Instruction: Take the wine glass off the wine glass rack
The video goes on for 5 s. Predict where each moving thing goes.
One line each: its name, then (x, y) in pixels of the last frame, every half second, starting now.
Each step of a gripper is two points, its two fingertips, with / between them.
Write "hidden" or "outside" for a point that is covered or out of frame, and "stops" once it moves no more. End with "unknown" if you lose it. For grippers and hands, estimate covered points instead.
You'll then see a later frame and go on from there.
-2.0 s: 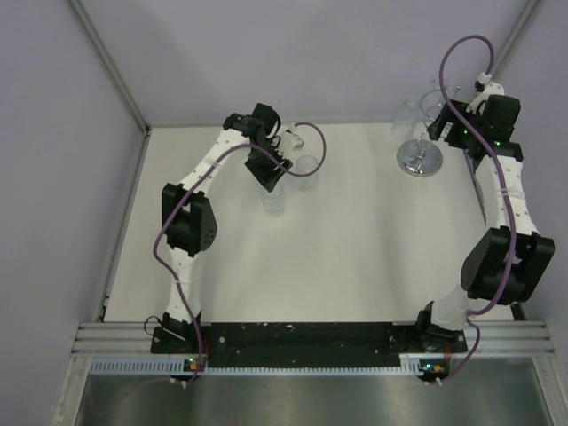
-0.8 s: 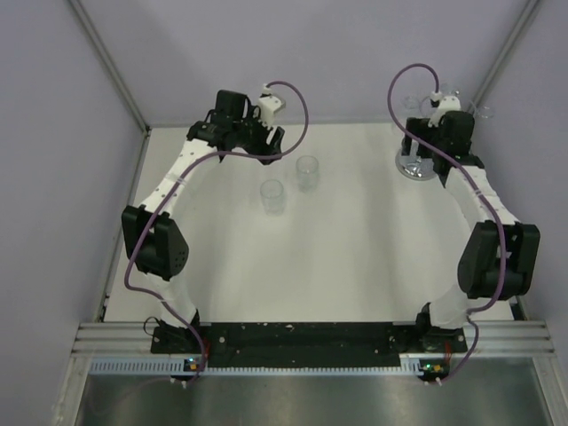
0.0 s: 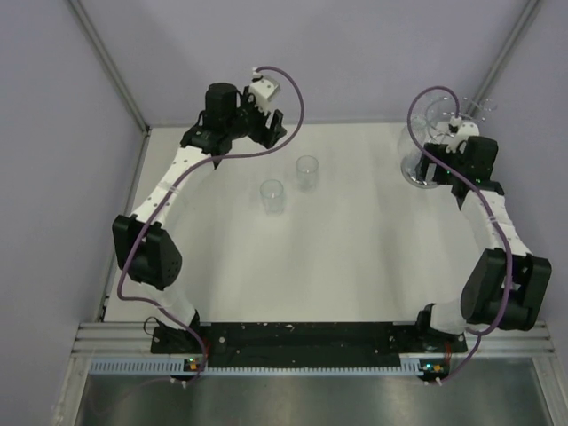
clear wine glass: (411, 137) (413, 138) (411, 138) (410, 138) (402, 140) (384, 147) (363, 153) (345, 158) (337, 160) (328, 155) (326, 149)
robot's left gripper: (269, 117)/(286, 132) (271, 111)/(291, 129) (275, 112)/(295, 130) (281, 114)/(300, 134) (283, 115)/(301, 135) (293, 114)/(308, 138) (337, 119)/(338, 140) (342, 132)/(342, 135) (333, 137)/(333, 137) (308, 138)/(308, 139) (314, 147)/(314, 147)
robot's right gripper: (417, 168)/(448, 169) (393, 157)/(424, 153) (393, 150)/(423, 149) (400, 145)/(417, 145) (394, 150)/(412, 147) (376, 163)/(392, 158) (353, 162)/(363, 152) (337, 177)/(345, 166) (342, 172)/(355, 157) (348, 167)/(364, 138) (330, 160)/(342, 139)

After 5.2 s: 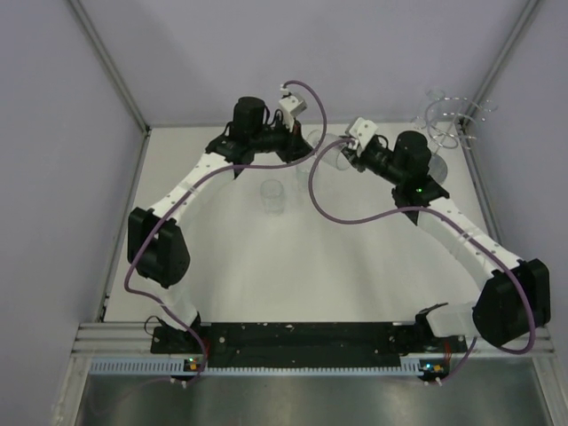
clear wine glass: (327, 149) (328, 154) (337, 173) (331, 186) (324, 204) (320, 210) stops
clear wine glass: (430, 113) (430, 113) (430, 113) (430, 113) (430, 113) (430, 113) (429, 113) (428, 114) (427, 118) (427, 119) (427, 124)
robot's left gripper: (314, 151)/(314, 151) (298, 141)/(312, 153) (266, 130)/(283, 140) (244, 142)/(263, 148) (224, 146)/(244, 149) (220, 145)/(240, 147) (223, 143)/(242, 146) (238, 136)/(256, 140) (254, 134)/(271, 140) (266, 133)/(281, 140) (288, 132)/(300, 145)
robot's right gripper: (335, 143)/(338, 139) (338, 147)/(341, 143) (340, 172)/(342, 168) (330, 189)/(331, 185) (327, 200)/(327, 196) (321, 203)/(323, 192) (341, 152)/(348, 142) (403, 133)/(409, 130) (434, 144)/(440, 143) (440, 159)/(449, 157) (428, 103)/(447, 97)

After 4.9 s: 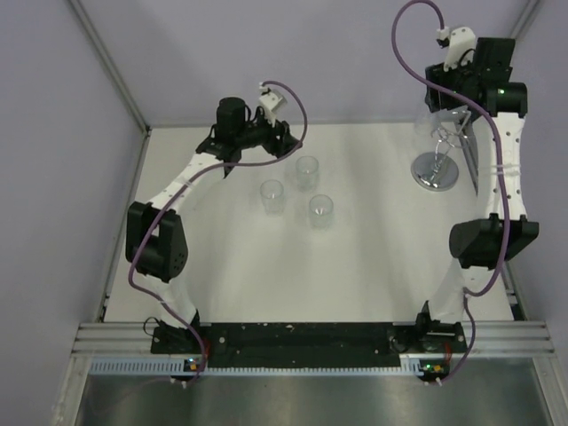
clear wine glass: (427, 124) (426, 126) (425, 126) (405, 131) (389, 153) (383, 161) (377, 167) (370, 168) (362, 166) (364, 158) (355, 143)
chrome wine glass rack: (448, 141) (448, 141) (448, 141) (431, 151) (418, 170) (415, 177) (413, 180) (413, 180) (407, 178) (405, 176) (403, 173)
robot's left gripper: (289, 131)/(301, 143) (284, 134)/(297, 147) (289, 133)/(302, 146) (321, 130)/(333, 150) (359, 144)/(369, 171) (374, 148)/(384, 174) (384, 155)/(392, 175) (375, 157)/(384, 177) (365, 153)/(376, 172) (370, 145)/(384, 162) (358, 129)/(376, 142)
robot's right gripper: (428, 100)/(448, 93) (431, 118)/(445, 114) (433, 126)/(436, 125) (419, 137)/(420, 136) (405, 167)/(406, 166) (403, 172)/(404, 172) (402, 176)/(402, 176) (402, 177)/(403, 177) (398, 172)/(399, 172) (397, 168)/(398, 167) (392, 161)/(393, 161)

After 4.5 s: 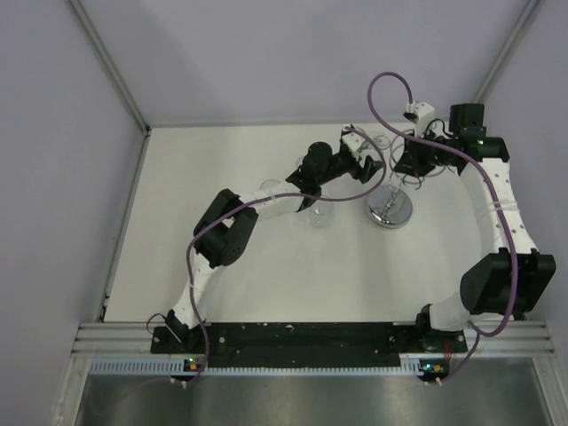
clear wine glass: (364, 157) (354, 142) (336, 137) (318, 134) (285, 139) (241, 156) (225, 205) (227, 216) (228, 218) (239, 216) (287, 231)
chrome wine glass rack: (405, 176) (402, 173) (404, 164) (405, 159) stops
robot's left gripper: (369, 144)/(384, 161) (356, 128)/(375, 141) (337, 123)/(356, 134) (316, 120)/(335, 133) (290, 131)/(309, 141) (243, 155)/(259, 154) (241, 214)/(241, 194) (240, 224)/(238, 200) (239, 225)/(237, 201) (232, 227)/(229, 197) (221, 230)/(220, 204)
robot's right gripper: (398, 168)/(398, 167) (392, 161)/(393, 161) (399, 152)/(400, 151) (390, 153)/(390, 153) (380, 150)/(399, 128) (332, 168)/(345, 140) (261, 200)/(271, 175) (240, 212)/(253, 193) (234, 211)/(242, 201) (247, 202)/(248, 202) (291, 217)/(292, 215)

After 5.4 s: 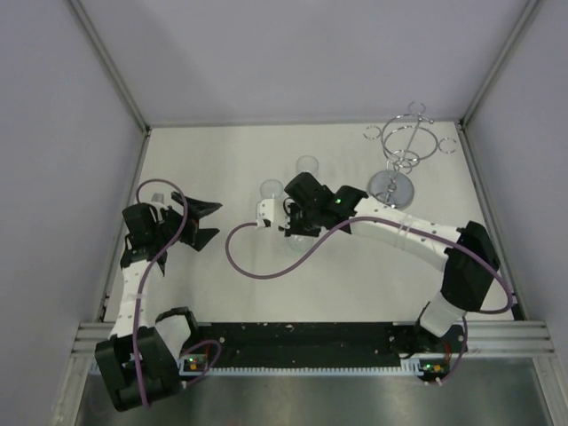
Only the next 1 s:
robot's left gripper: (218, 229)/(220, 205) (215, 225)/(219, 202) (182, 195)/(203, 182)
robot's right gripper: (299, 227)/(299, 226) (295, 241)/(297, 212) (313, 199)/(337, 168)

